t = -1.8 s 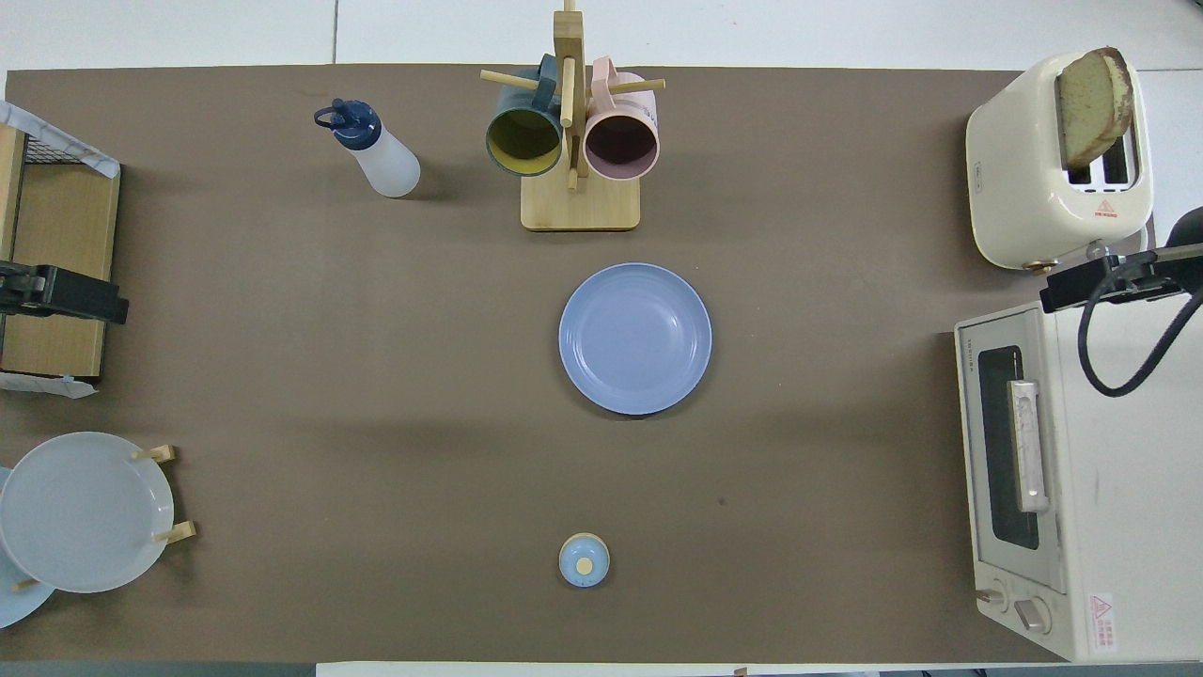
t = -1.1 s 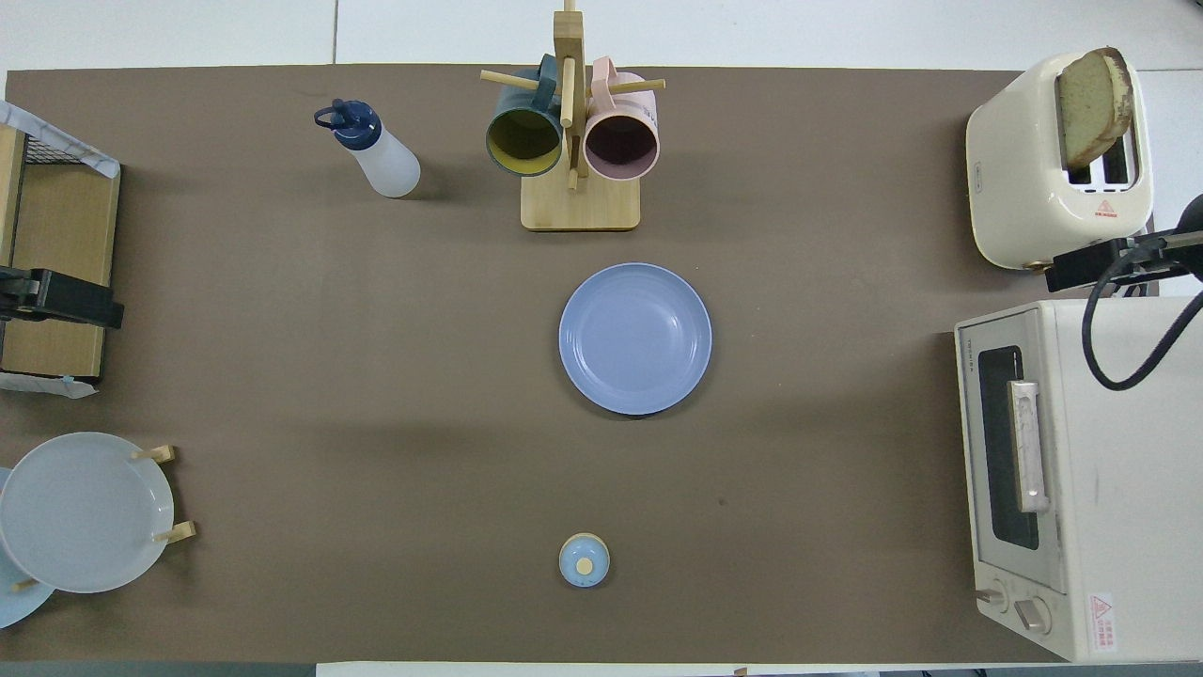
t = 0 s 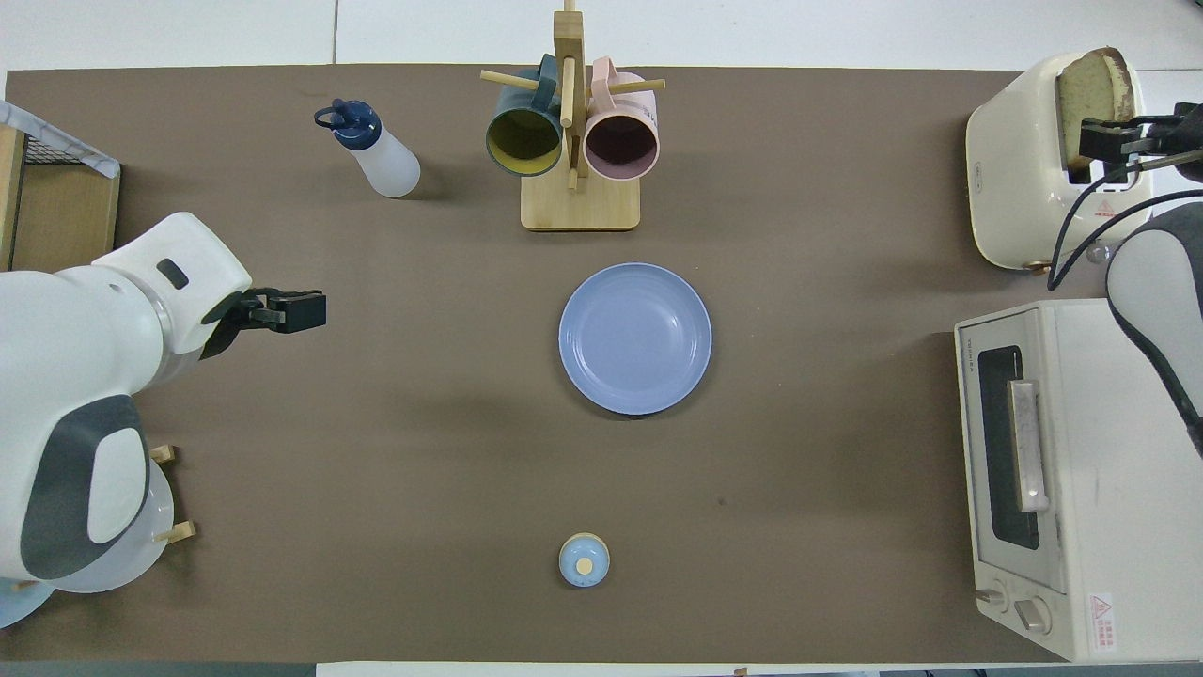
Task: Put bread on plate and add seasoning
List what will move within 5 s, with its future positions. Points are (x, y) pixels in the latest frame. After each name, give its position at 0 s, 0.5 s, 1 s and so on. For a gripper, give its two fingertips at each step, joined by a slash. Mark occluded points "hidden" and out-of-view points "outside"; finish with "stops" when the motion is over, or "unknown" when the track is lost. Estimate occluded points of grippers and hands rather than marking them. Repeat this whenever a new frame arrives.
bread slice: (1092, 113) (1092, 113) (1099, 116) (1080, 147) (981, 189) (821, 234) (678, 296) (610, 320) (613, 331) (627, 338) (651, 339)
seasoning bottle with blue cap: (374, 150) (374, 150) (374, 150) (374, 150) (374, 150) (374, 150) (374, 150) (374, 150) (374, 150) (367, 149) (348, 138)
robot's left gripper: (309, 297)/(223, 290) (376, 273)/(299, 264) (401, 256)/(331, 250) (417, 235)/(353, 238) (417, 211)/(351, 213) (419, 187)/(354, 192) (414, 160)/(348, 165) (412, 148)/(346, 153) (414, 150)/(349, 155) (411, 148)/(356, 152) (377, 134)/(340, 139)
robot's right gripper: (1175, 110)/(1087, 126) (1144, 92)/(1087, 99) (1131, 101)/(1122, 101) (1139, 113)/(1132, 114) (1046, 146)/(1038, 147) (833, 193)/(826, 194) (698, 267)/(692, 267) (615, 299)/(610, 300) (619, 318)/(614, 319) (673, 323)/(668, 324) (692, 328)/(682, 329)

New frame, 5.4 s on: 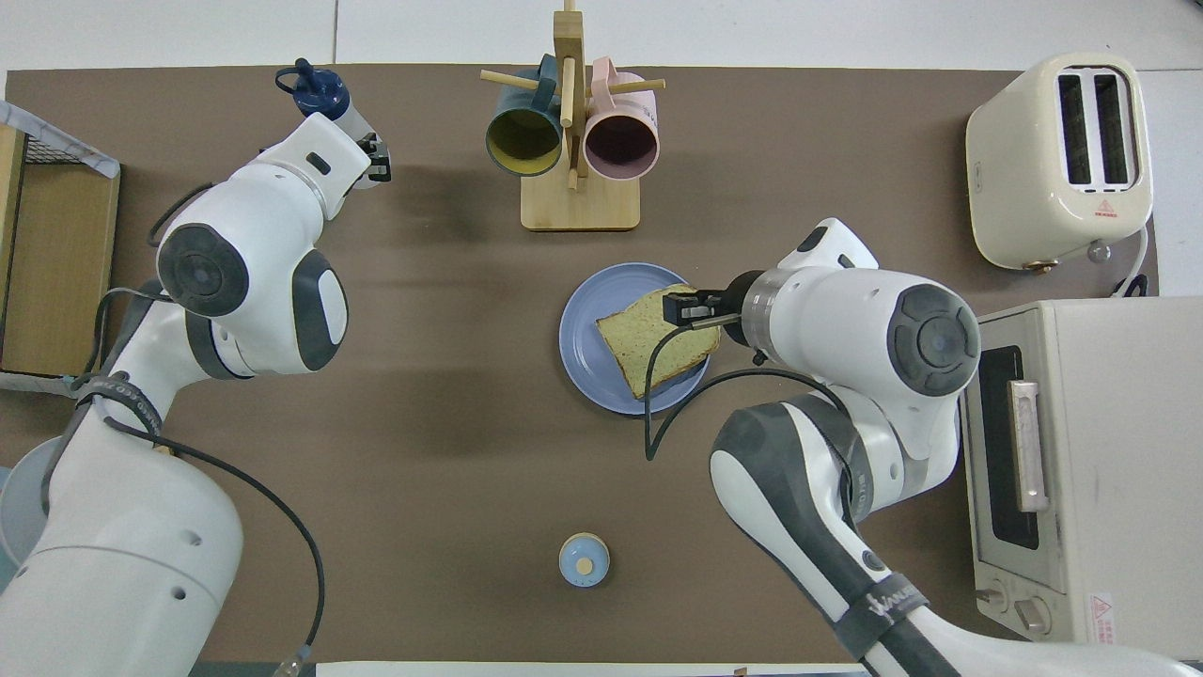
seasoning bottle with blue cap: (340, 120) (393, 219) (423, 325) (449, 380) stops
robot's left gripper: (369, 137)/(334, 135) (407, 250)/(379, 226) (403, 375)/(387, 338) (419, 423)/(412, 383) stops
robot's right gripper: (725, 295)/(674, 300) (722, 290)/(650, 300) (695, 325)/(618, 331) (696, 339)/(623, 335) (579, 378)/(517, 374) (527, 373)/(473, 370) (511, 368)/(470, 367) (504, 367)/(473, 367) (494, 373)/(472, 373) (489, 369)/(479, 369) (487, 333)/(483, 332)

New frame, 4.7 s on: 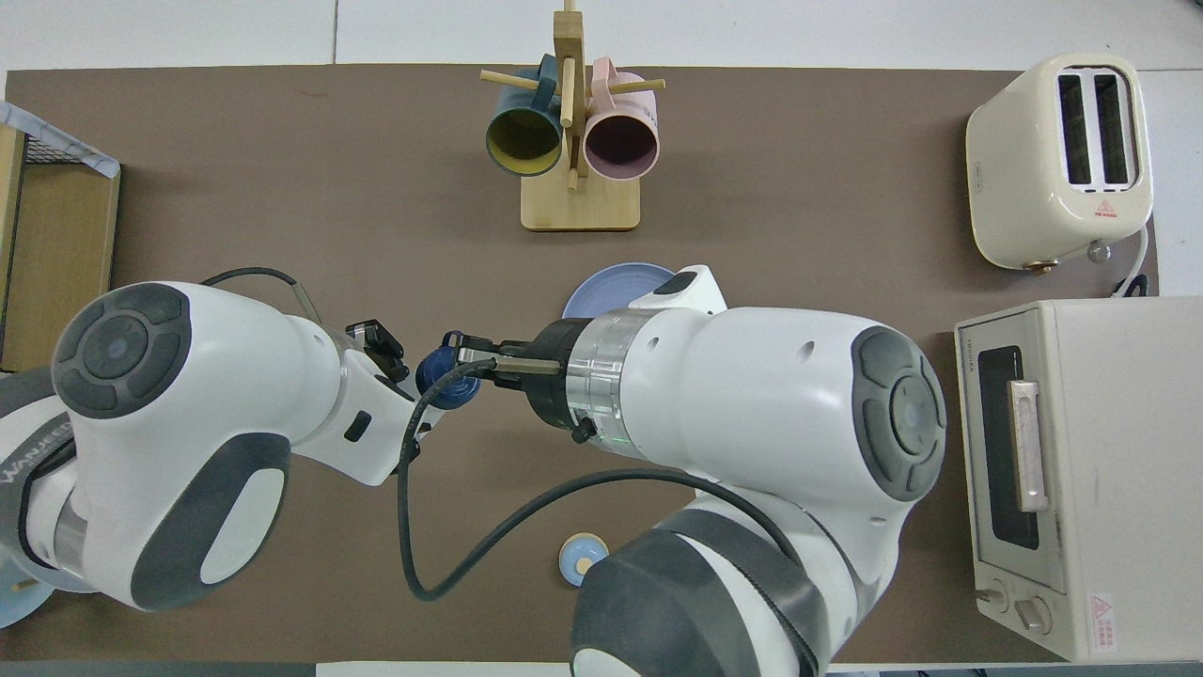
seasoning bottle with blue cap: (444, 380) (446, 384) (450, 388) (460, 380) (496, 368) hidden (521, 350) (512, 345) (530, 337) (532, 298) (523, 269)
robot's left gripper: (420, 423)/(413, 383) (424, 426)/(417, 385) (424, 428)/(417, 387) (426, 417)/(418, 376) (454, 379)/(447, 339) (476, 378)/(473, 338) (501, 368)/(498, 331) (477, 361)/(473, 324) (492, 349)/(492, 313) (509, 301)/(517, 264) (477, 262)/(489, 227)
robot's right gripper: (482, 362)/(473, 360) (494, 324)/(490, 322) (573, 331)/(514, 305) (800, 307)/(716, 294) (1050, 317)/(949, 315) (1100, 309)/(999, 308) (1122, 308)/(1023, 310) (1140, 297)/(1042, 300) stops

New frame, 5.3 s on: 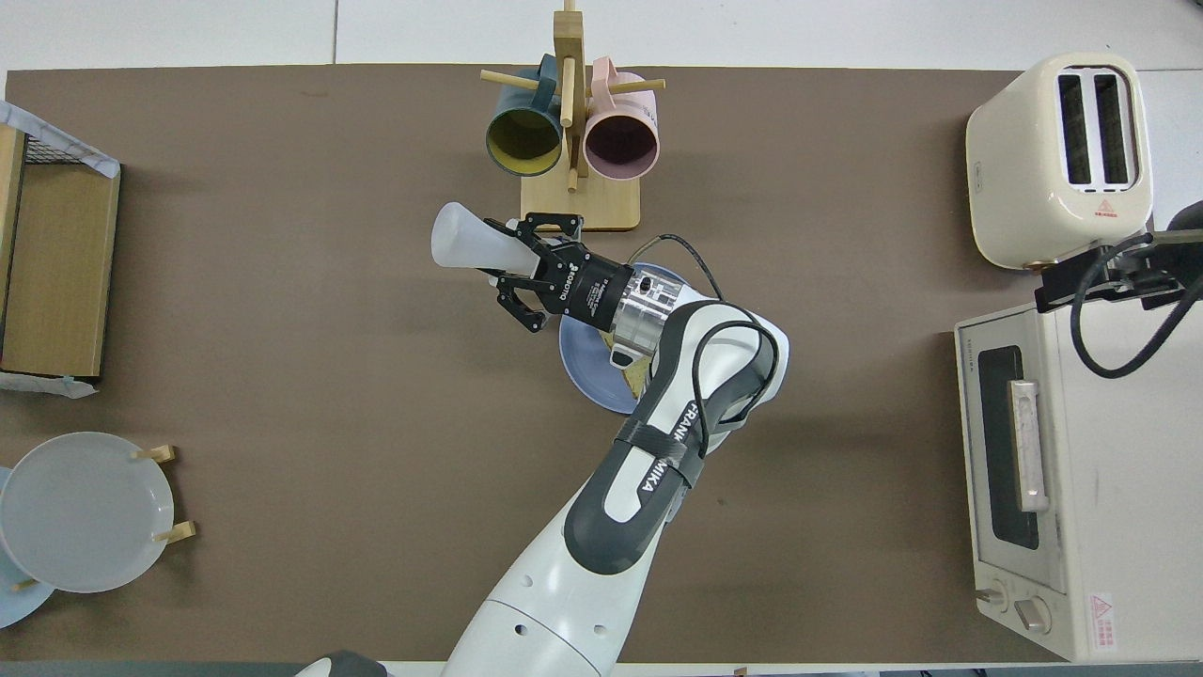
seasoning bottle with blue cap: (508, 258) (548, 287) (549, 290) (548, 292) (525, 281) (456, 240) (386, 204) (314, 155) (300, 140) (321, 146) (377, 172)
robot's left gripper: (472, 258)/(484, 223) (537, 300)/(553, 267) (507, 286)/(520, 251) (507, 286)/(521, 251) (502, 289)/(514, 255) (430, 264)/(433, 227) (375, 263)/(357, 227) (315, 193)/(277, 170) (318, 141)/(279, 133) (350, 150)/(313, 144) (395, 166)/(361, 161)
robot's right gripper: (1141, 297)/(1042, 300) (1141, 297)/(1043, 301) (1141, 298)/(1043, 301) (1141, 298)/(1043, 301) (1141, 298)/(1043, 301) (1141, 298)/(1043, 301) (1130, 297)/(1031, 302) (1065, 297)/(968, 312) (1084, 296)/(986, 309) (1107, 294)/(1008, 304) (1118, 293)/(1018, 302)

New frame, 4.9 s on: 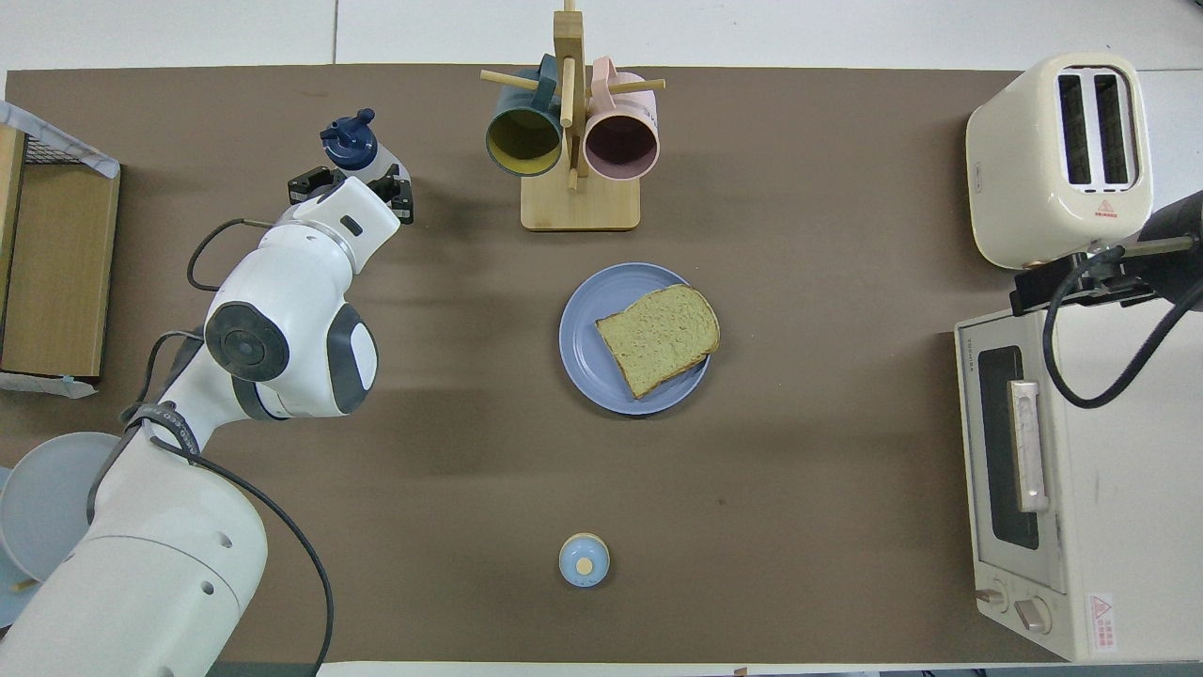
seasoning bottle with blue cap: (368, 167) (398, 184) (393, 180) (398, 171) stops
robot's left gripper: (391, 166)/(357, 160) (418, 178)/(385, 173) (420, 179)/(378, 173) (431, 187)/(365, 178) (422, 210)/(354, 196) (420, 274)/(351, 259) (400, 294)/(315, 286) (185, 330)/(87, 308) (102, 328)/outside (84, 293)/outside (107, 294)/outside

